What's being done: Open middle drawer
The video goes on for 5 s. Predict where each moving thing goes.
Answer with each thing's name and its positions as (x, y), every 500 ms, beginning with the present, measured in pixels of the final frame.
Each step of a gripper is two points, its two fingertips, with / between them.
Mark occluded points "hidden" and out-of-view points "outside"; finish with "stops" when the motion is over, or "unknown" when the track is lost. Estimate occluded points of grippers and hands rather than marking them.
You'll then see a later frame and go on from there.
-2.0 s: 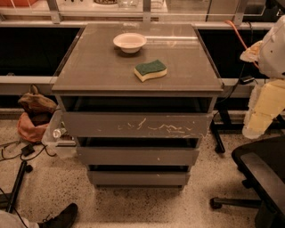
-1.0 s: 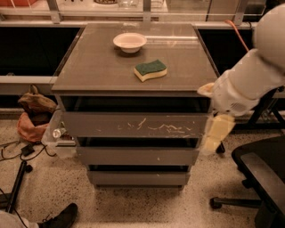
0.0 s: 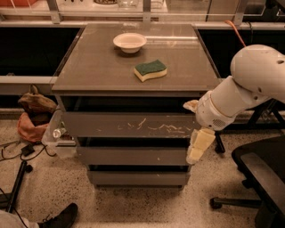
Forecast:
robot gripper: (184, 106)/(190, 162) (170, 128)/(173, 183) (163, 137)/(163, 191) (158, 139)/(157, 191) (157, 142)/(154, 193) (157, 149)/(149, 195) (157, 147)/(147, 191) (156, 145)/(145, 187) (153, 138)/(142, 175) (153, 139)/(141, 175) (153, 139)/(140, 174)

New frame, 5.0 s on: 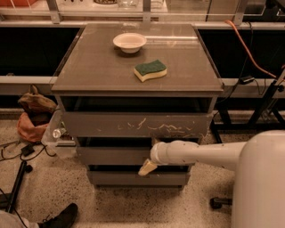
gray drawer: (138, 152) (138, 152) (138, 153) (138, 153) (138, 154) (138, 155) (138, 156) (138, 157) (137, 159) (137, 162) (137, 163)
robot gripper: (153, 139)/(140, 174) (150, 139)/(138, 175) (150, 140)/(138, 176) (149, 141)/(137, 178) (149, 141)/(137, 179) (148, 144)/(136, 182) (146, 149)/(136, 190) (146, 152)/(135, 193) (145, 155)/(135, 198) (145, 160)/(135, 204) (144, 163)/(134, 209)

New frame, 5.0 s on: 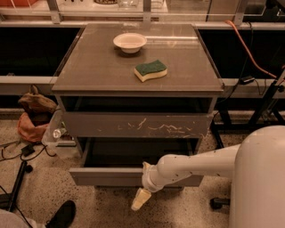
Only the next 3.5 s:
gray drawer: (137, 163) (137, 167) (137, 168) (137, 171) stops
robot gripper: (144, 163)/(134, 209) (142, 169)/(132, 217) (141, 172)/(131, 222) (141, 177)/(130, 226) (143, 180)/(132, 226) (149, 176)/(137, 226) (163, 169)/(147, 222) (161, 160)/(143, 215)

